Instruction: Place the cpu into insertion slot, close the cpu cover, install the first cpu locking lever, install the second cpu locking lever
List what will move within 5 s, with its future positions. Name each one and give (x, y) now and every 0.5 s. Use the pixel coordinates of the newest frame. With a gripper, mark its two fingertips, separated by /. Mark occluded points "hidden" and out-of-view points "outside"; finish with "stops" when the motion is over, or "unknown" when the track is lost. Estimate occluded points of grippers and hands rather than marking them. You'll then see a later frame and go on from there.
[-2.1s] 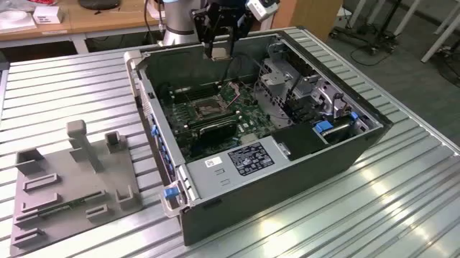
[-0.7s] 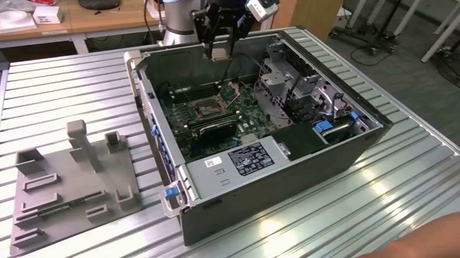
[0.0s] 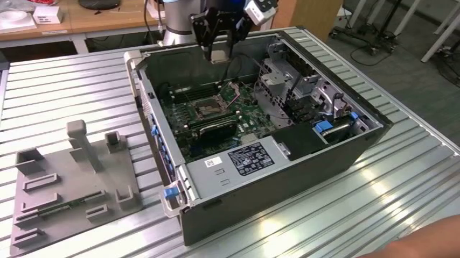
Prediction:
square silver CPU: (218, 57) (217, 58) (216, 60) (216, 62) (215, 64) (215, 65) (215, 68) (215, 70) stops
gripper: (227, 58)/(209, 61) (225, 60)/(208, 63) (224, 62)/(207, 65) (223, 65)/(206, 68) (223, 66)/(206, 69) (223, 66)/(206, 70) (223, 69)/(206, 72) (223, 71)/(206, 75) stops

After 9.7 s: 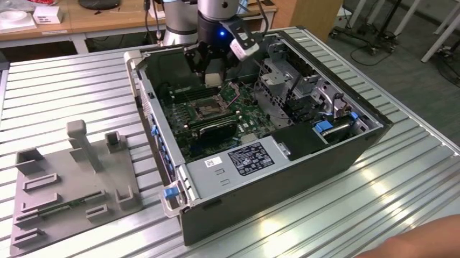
gripper: (221, 81)/(205, 83) (222, 82)/(205, 83) (223, 83)/(206, 84) (224, 84)/(206, 84) (224, 85)/(206, 84) (224, 85)/(206, 84) (223, 86)/(206, 84) (222, 87)/(205, 84) stops

